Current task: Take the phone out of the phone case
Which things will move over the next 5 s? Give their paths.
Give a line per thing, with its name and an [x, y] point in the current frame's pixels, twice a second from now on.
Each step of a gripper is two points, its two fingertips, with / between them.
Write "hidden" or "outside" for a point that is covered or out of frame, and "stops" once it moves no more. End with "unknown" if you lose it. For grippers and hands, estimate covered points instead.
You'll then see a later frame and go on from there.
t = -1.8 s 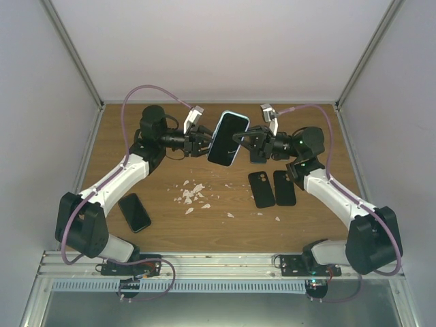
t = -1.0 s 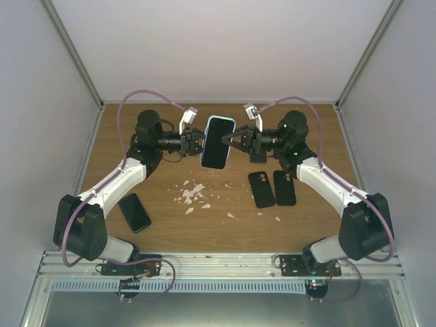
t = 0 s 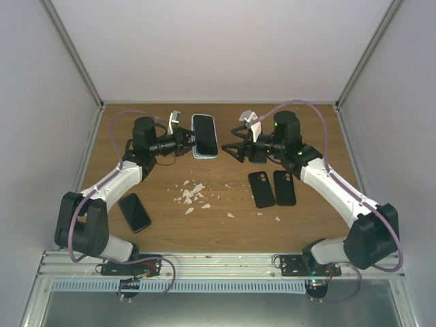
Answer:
light blue phone case: [204, 137] [202, 142] [202, 141] [200, 141] [201, 143] [201, 145] [204, 144] [220, 139] [231, 141] [232, 147] [231, 150]
teal phone with black screen: [205, 135] [204, 140] [203, 140] [202, 139] [205, 139] [213, 132] [224, 125] [242, 117] [251, 116] stops
robot's left gripper: [203, 137]/[204, 136] [203, 143]/[203, 141] [203, 142]/[203, 141] [201, 141]/[202, 140] [201, 142]/[202, 141] [202, 147]/[202, 146] [202, 145]/[203, 144] [221, 140]/[222, 139] [231, 143]/[232, 142] [230, 151]/[234, 148] [219, 150]/[233, 142]
robot's right gripper: [222, 147]/[232, 132] [208, 158]/[216, 140] [202, 158]/[208, 143] [203, 152]/[206, 142] [205, 148]/[207, 143] [210, 140]/[211, 138] [230, 127]/[230, 125] [248, 119]/[249, 118] [256, 118]/[257, 116] stops

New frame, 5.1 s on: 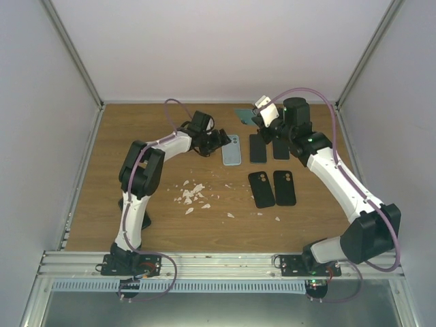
teal phone with black screen: [250, 117] [252, 112] [253, 103] [240, 126] [235, 129] [234, 131] [231, 134] [227, 137] [221, 144] [226, 170] [232, 184]
robot's left gripper: [215, 149]/[230, 141] [202, 129]/[219, 121] [189, 118]/[200, 109] [191, 119]/[195, 112] [204, 122]/[207, 119] [215, 126]/[216, 122] [219, 123]/[219, 121] [216, 121]/[216, 120] [210, 129]/[210, 129] [221, 160]/[222, 160] [226, 174]/[226, 173]
robot's right gripper: [254, 118]/[255, 117] [255, 115]/[256, 114] [264, 108]/[265, 107] [244, 138]/[244, 137] [240, 142]/[240, 142] [238, 145]/[238, 145] [235, 148]/[235, 147] [235, 153]/[236, 146] [248, 153]/[253, 138] [265, 154]/[274, 136] [266, 157]/[276, 137]

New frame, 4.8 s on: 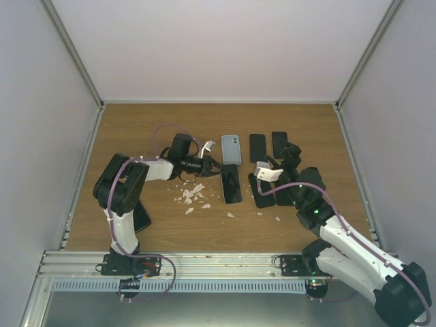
robot's left gripper: [225, 171]/[226, 171] [229, 174]/[230, 173] [230, 174]/[231, 173] [231, 175]/[233, 175] [225, 175]/[234, 174] [210, 159]/[226, 163] [160, 153]/[180, 150] [123, 187]/[144, 175] [116, 203]/[137, 190] [122, 204]/[144, 192] [132, 201]/[150, 193]
robot's right gripper: [266, 156]/[276, 137] [265, 157]/[274, 138] [264, 157]/[274, 137] [264, 157]/[273, 137] [264, 157]/[274, 137] [264, 154]/[274, 134] [265, 152]/[276, 132] [265, 148]/[276, 128] stops

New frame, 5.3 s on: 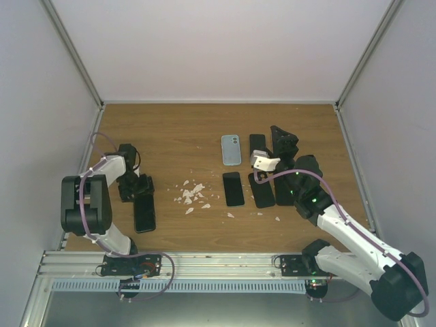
phone in black case: [144, 212] [147, 209] [147, 209] [147, 209] [146, 208] [143, 205] [142, 203] [149, 193] [163, 186] [180, 188] [194, 185]
robot's left gripper: [134, 200]/[153, 194] [152, 183]/[165, 181] [149, 170]/[169, 180] [141, 199]/[157, 214] [136, 204]/[153, 220] [127, 205]/[146, 217] [128, 204]/[144, 215] [131, 198]/[143, 211] [152, 173]/[155, 193] [174, 172]/[166, 189] [193, 169]/[179, 181]
robot's right gripper: [263, 147]/[273, 126] [263, 147]/[273, 126] [265, 148]/[275, 128] [265, 148]/[276, 128] [265, 148]/[275, 128] [265, 148]/[275, 128] [261, 143]/[273, 121] [247, 145]/[262, 118] [236, 156]/[248, 130] [222, 166]/[231, 146] [207, 181]/[212, 167]

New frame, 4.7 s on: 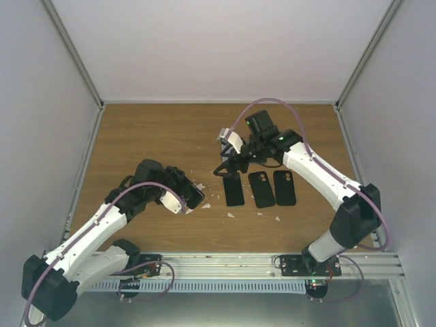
phone in black case: [186, 190] [200, 183] [205, 174] [210, 166] [220, 146] [231, 117] [239, 110] [243, 114] stops
robot's left gripper: [183, 173]/[171, 188] [197, 166]/[183, 179] [202, 165]/[187, 177] [204, 157]/[188, 173] [200, 107]/[197, 134] [189, 83]/[204, 112] [201, 100]/[217, 124] [211, 126]/[219, 145] [215, 126]/[221, 142] [223, 130]/[228, 145] [223, 129]/[229, 143]
robot's right gripper: [215, 173]/[222, 156] [203, 180]/[207, 171] [199, 180]/[202, 175] [202, 173]/[203, 172] [218, 143]/[219, 142] [233, 117]/[233, 116] [240, 109]/[240, 107] [245, 115]/[244, 114] stops

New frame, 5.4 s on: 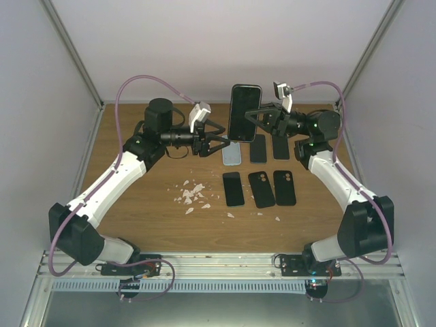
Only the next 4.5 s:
phone in black case: [245, 113] [242, 117] [240, 122] [242, 119] [242, 116] [241, 114] [232, 119] [226, 122] [220, 128] [219, 132]
robot's left gripper: [223, 129]/[228, 141] [214, 124]/[222, 132] [218, 136]/[221, 150] [223, 134]/[226, 148] [222, 133]/[225, 143] [220, 130]/[223, 138] [219, 128]/[221, 135] [217, 123]/[219, 132] [216, 135]/[216, 138] [212, 139]/[213, 140]
robot's right gripper: [245, 115]/[244, 114] [240, 123]/[239, 122] [242, 120]/[241, 119] [243, 119]/[242, 118] [244, 117]/[243, 117] [242, 116]/[241, 115] [231, 123]/[230, 122] [224, 127]/[223, 125] [219, 132]/[219, 131] [220, 133]/[220, 132]

